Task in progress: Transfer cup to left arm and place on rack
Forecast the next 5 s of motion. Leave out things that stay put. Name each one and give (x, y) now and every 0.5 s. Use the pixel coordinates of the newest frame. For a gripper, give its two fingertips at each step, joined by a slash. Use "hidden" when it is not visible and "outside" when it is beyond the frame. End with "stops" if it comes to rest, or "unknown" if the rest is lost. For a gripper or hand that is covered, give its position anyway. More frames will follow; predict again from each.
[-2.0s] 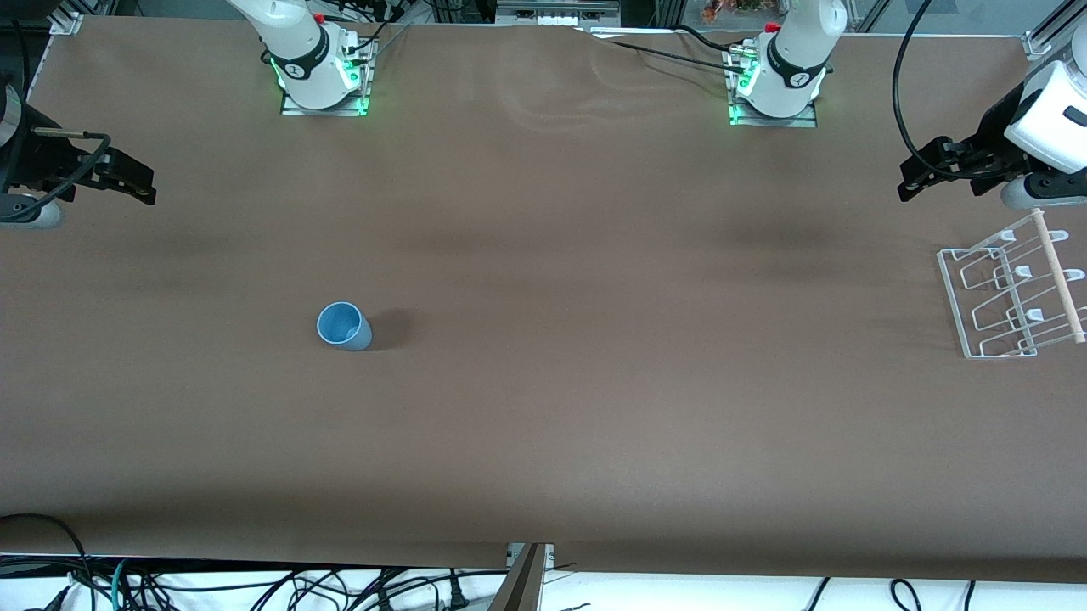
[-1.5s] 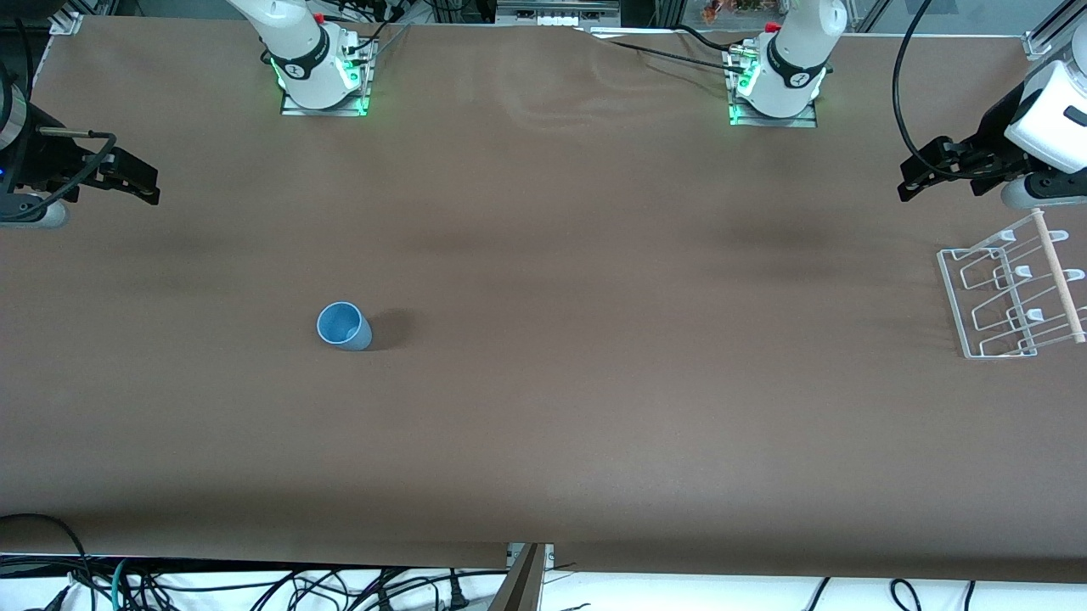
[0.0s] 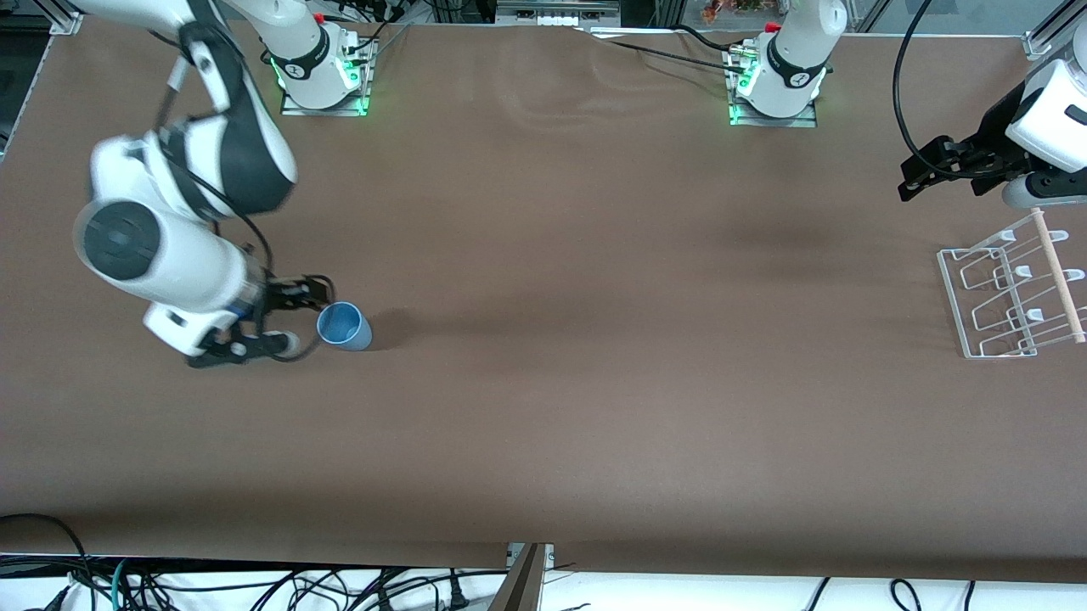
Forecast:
blue plastic cup: (345, 326) (345, 326) (345, 326) (345, 326) (345, 325) (345, 324) (346, 326) (348, 327) (394, 318) (475, 302) (555, 285)
robot's right gripper: (259, 316)/(316, 306) (288, 342)/(339, 334) (281, 344)/(331, 338) (288, 343)/(336, 337) (281, 337)/(330, 331) (287, 322)/(334, 316) (297, 326)/(342, 322) (318, 326)/(327, 325) (348, 329)/(350, 328) (445, 298)/(447, 298) (533, 280)/(535, 280)

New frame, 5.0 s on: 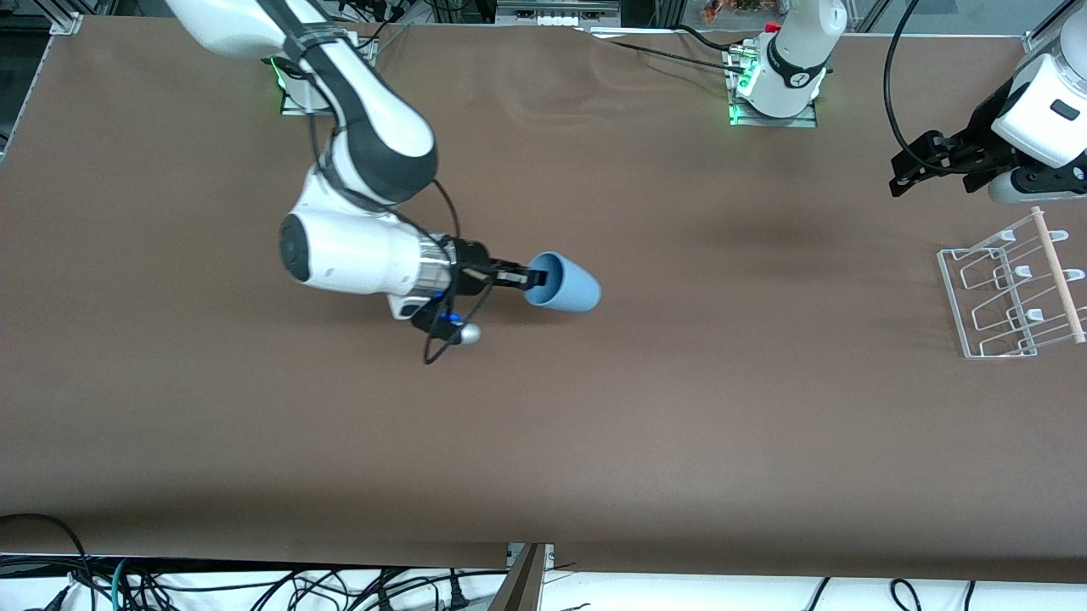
blue plastic cup: (562, 283) (609, 277) (638, 272) (657, 268) (664, 266) (666, 265) (666, 265) (666, 265) (665, 267) (672, 274) (789, 274)
robot's left gripper: (895, 190)/(963, 185) (895, 190)/(963, 185) (895, 190)/(963, 185) (846, 204)/(913, 206) (785, 244)/(843, 274) (745, 257)/(781, 309) (707, 246)/(725, 301) (685, 237)/(699, 293) (673, 254)/(682, 305) (683, 266)/(691, 309) (792, 262)/(810, 305)
robot's right gripper: (541, 278)/(543, 279) (595, 271)/(597, 272) (627, 256)/(629, 257) (639, 260)/(641, 260) (642, 259)/(644, 260) (643, 258)/(645, 258) (644, 257)/(646, 258) (648, 254)/(650, 255) (645, 259)/(646, 260) (645, 255)/(654, 257) (609, 253)/(644, 263)

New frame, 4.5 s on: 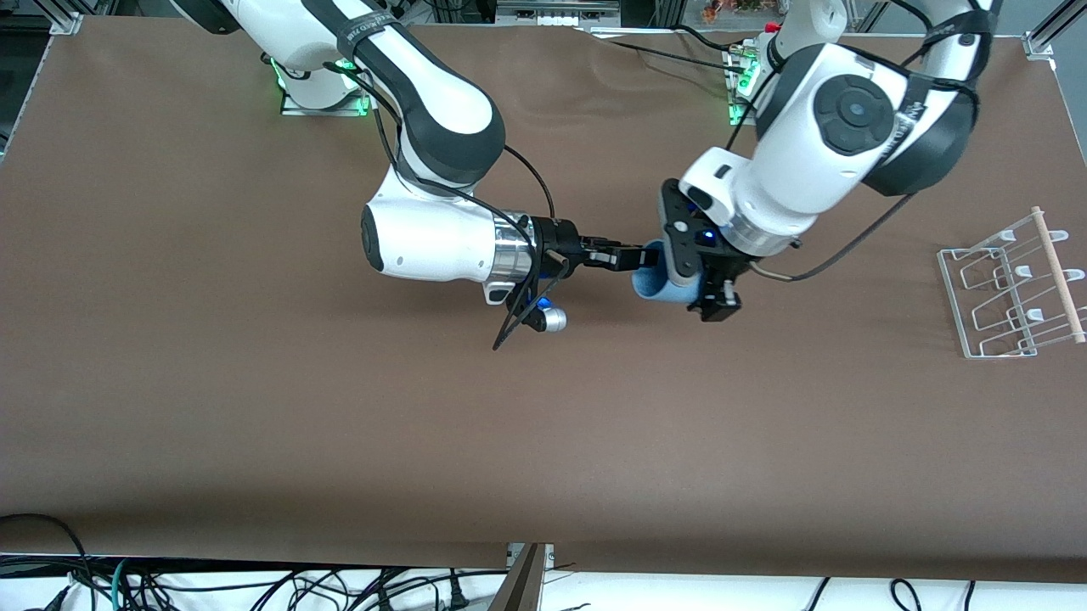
blue plastic cup: (673, 275) (796, 274) (906, 253) hidden hidden hidden hidden hidden hidden hidden hidden
robot's left gripper: (686, 267)/(694, 309) (799, 260)/(818, 303) (919, 223)/(947, 258) (1009, 191)/(1056, 211) (1037, 151)/(1085, 168) (1044, 163)/(1082, 188) (1065, 171)/outside (1073, 180)/outside (1074, 187)/outside (1069, 191)/outside (1066, 191)/outside
robot's right gripper: (645, 255)/(655, 258) (602, 255)/(639, 265) (474, 288)/(520, 282) (316, 310)/(372, 296) (154, 263)/(224, 261) (71, 218)/(146, 222) stops

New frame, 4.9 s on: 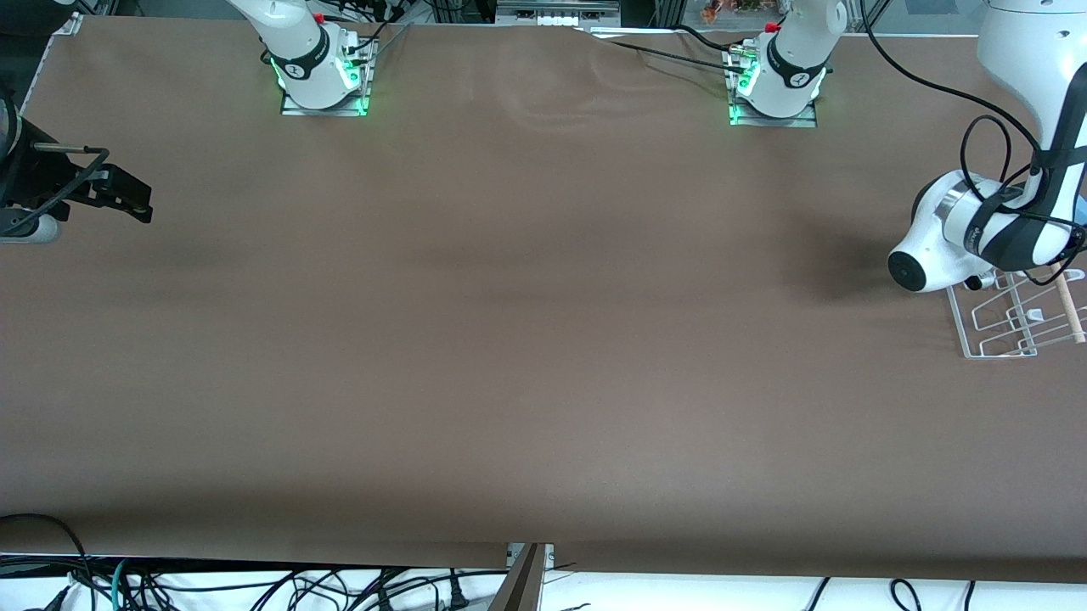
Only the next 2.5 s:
robot's left gripper: (1067, 192)/outside (1063, 189)/outside (1026, 190)/(1082, 224) (1003, 172)/(1082, 195) (992, 166)/(1071, 180) (941, 187)/(1010, 177)

